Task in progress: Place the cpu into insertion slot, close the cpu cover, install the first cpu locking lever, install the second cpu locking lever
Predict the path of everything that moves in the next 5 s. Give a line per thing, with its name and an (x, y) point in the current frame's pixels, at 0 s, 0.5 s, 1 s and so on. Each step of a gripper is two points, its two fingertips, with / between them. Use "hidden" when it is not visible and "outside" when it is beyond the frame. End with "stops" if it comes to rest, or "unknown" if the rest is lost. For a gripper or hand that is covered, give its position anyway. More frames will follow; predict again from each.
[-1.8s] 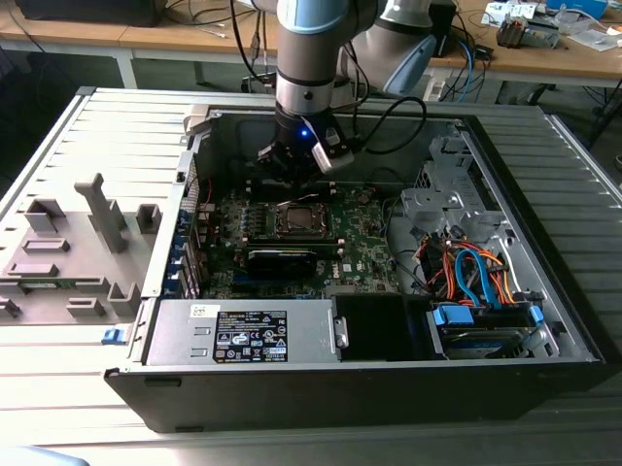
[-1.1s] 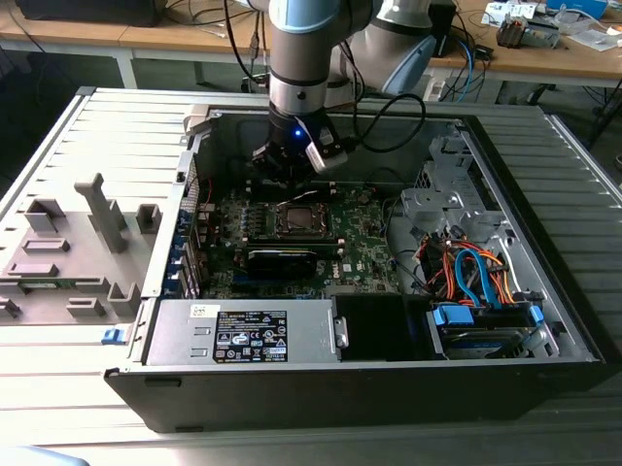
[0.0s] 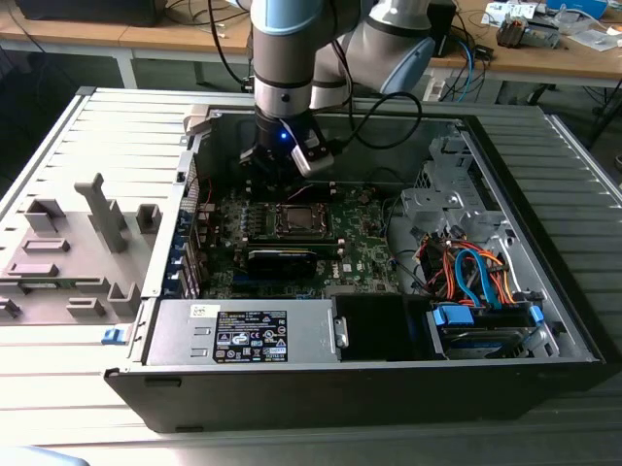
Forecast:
gripper: (280, 200)/(280, 200) (281, 201)/(281, 201) (287, 202)/(286, 202) (292, 202)/(292, 202) (300, 203)/(300, 203) (305, 204)/(304, 204) (307, 204)/(307, 204) stops

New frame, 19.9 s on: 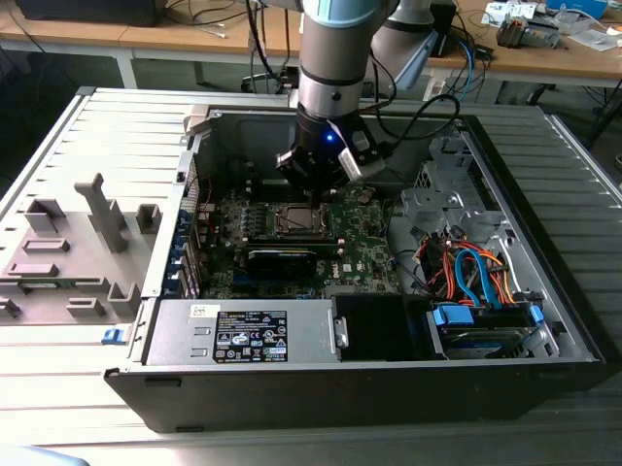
gripper: (315, 207)/(315, 207) (316, 201)/(316, 201) (316, 199)/(316, 199) (316, 199)/(316, 199) (316, 199)/(316, 199) (317, 201)/(316, 201) (317, 206)/(317, 206) (317, 213)/(317, 213) (318, 216)/(317, 216) (317, 222)/(317, 222) (317, 226)/(317, 226)

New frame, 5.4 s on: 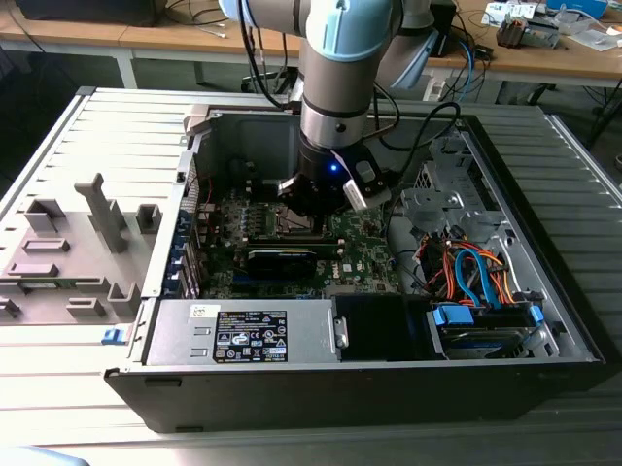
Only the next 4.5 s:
gripper: (317, 229)/(317, 229) (318, 232)/(318, 232) (317, 235)/(317, 235) (312, 235)/(312, 235) (305, 235)/(305, 236) (300, 236)/(300, 236) (293, 236)/(292, 236) (281, 236)/(281, 236) (273, 237)/(272, 237) (271, 236)/(271, 236)

